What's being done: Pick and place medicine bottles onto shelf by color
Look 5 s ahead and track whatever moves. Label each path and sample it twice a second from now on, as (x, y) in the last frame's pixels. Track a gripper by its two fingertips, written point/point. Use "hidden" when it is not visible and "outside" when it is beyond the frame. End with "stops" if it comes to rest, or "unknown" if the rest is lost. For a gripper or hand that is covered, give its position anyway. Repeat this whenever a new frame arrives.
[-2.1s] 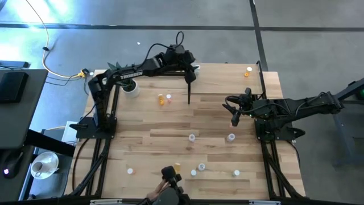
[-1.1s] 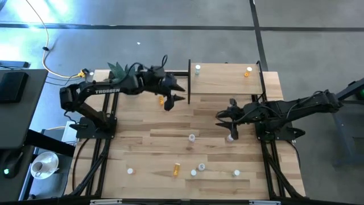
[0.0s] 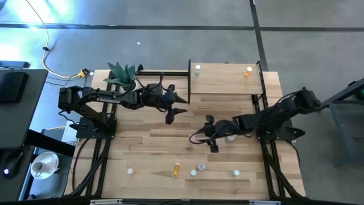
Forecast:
white medicine bottle: (192, 138) (192, 138) (192, 138) (192, 137) (194, 132) (204, 112) (218, 94) (231, 76) hidden hidden hidden
robot's left gripper: (187, 102)/(187, 110) (184, 95)/(185, 103) stops
robot's right gripper: (197, 141)/(197, 133) (193, 144)/(191, 134) (190, 143)/(189, 134) (190, 142)/(189, 135) (192, 138)/(192, 133) (203, 113)/(204, 108) (222, 75)/(227, 71) (230, 71)/(235, 70) (232, 74)/(236, 72) stops

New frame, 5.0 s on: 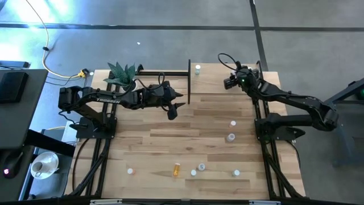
robot's left gripper: (183, 96)/(185, 103) (183, 96)/(185, 103) (176, 96)/(178, 103) (164, 94)/(169, 98) (166, 93)/(170, 98) (166, 96)/(171, 100) (166, 95)/(171, 99) (168, 97)/(171, 99) (170, 95)/(172, 97) (170, 99)/(172, 100) (172, 99)/(175, 102)
robot's right gripper: (231, 74)/(237, 72) (233, 70)/(240, 68) (224, 89)/(228, 84) (217, 111)/(218, 105) stops

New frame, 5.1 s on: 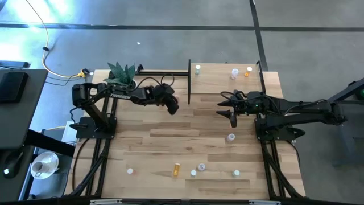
pink bottle with white cap: hidden hidden hidden hidden hidden (173, 83) (188, 93) (200, 105) (202, 118) stops
robot's left gripper: (172, 98)/(175, 102) (172, 99)/(175, 103) (172, 101)/(176, 105) (172, 101)/(174, 103) (171, 100)/(172, 102) (171, 85)/(172, 87) (185, 94)/(186, 98) (198, 107)/(198, 110) (200, 117)/(199, 121) stops
robot's right gripper: (216, 112)/(217, 105) (216, 112)/(217, 105) (216, 112)/(218, 105) (216, 112)/(218, 105) (216, 112)/(218, 105) (216, 112)/(218, 105) (216, 112)/(217, 105) (215, 112)/(216, 105) (216, 123)/(215, 114) (206, 125)/(205, 116) (204, 122)/(204, 113)

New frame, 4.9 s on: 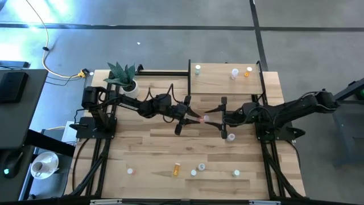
pink bottle with white cap: (204, 119) (204, 117) (204, 115) (204, 114) (204, 113) (212, 89) (220, 71) hidden hidden hidden hidden
robot's left gripper: (201, 119)/(200, 123) (202, 117)/(201, 120) (202, 115)/(201, 118) (202, 113)/(202, 117) (199, 106)/(199, 115) (191, 99)/(193, 109) stops
robot's right gripper: (204, 122)/(204, 113) (204, 120)/(205, 111) (204, 117)/(205, 112) (204, 117)/(205, 113) (204, 114)/(205, 110) (211, 90)/(213, 86) (222, 64)/(226, 61) (217, 68)/(220, 65) (211, 70)/(214, 68) (213, 70)/(216, 68) (213, 72)/(217, 68)

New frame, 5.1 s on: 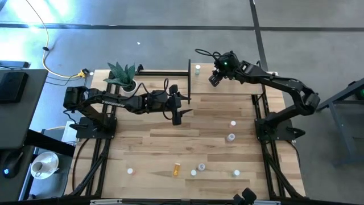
robot's left gripper: (191, 100)/(192, 109) (190, 100)/(191, 110) (181, 102)/(183, 111) (169, 112)/(170, 121) (159, 94)/(165, 99) (159, 95)/(165, 98) (158, 96)/(165, 99) (158, 100)/(165, 102) (159, 100)/(163, 102) (161, 102)/(163, 104) (180, 117)/(181, 119)
robot's right gripper: (213, 72)/(217, 68) (218, 70)/(222, 65) (225, 93)/(228, 87) (220, 105)/(222, 99) (217, 107)/(218, 101) stops

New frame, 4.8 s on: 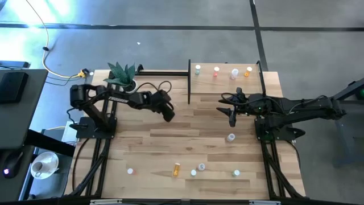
orange bottle with white cap: hidden (191, 118) (192, 125) (192, 124) (193, 122) (193, 121) (195, 118) (195, 117) (195, 117) (199, 111) (205, 102)
robot's left gripper: (170, 110)/(172, 112) (189, 120)/(189, 122) (191, 125)/(191, 128) (192, 125)/(191, 128) (192, 123)/(192, 126) (193, 121)/(193, 124) (195, 117)/(195, 121) (195, 117)/(195, 121) (195, 117)/(195, 121) (195, 113)/(195, 121) (194, 112)/(194, 121)
robot's right gripper: (216, 108)/(218, 102) (215, 109)/(216, 103) (204, 121)/(203, 114) (198, 125)/(196, 117) (197, 125)/(196, 118) (197, 124)/(196, 116) (197, 123)/(195, 115) (196, 121)/(195, 113) (196, 120)/(195, 115) (196, 120)/(196, 115) (196, 115)/(196, 111)

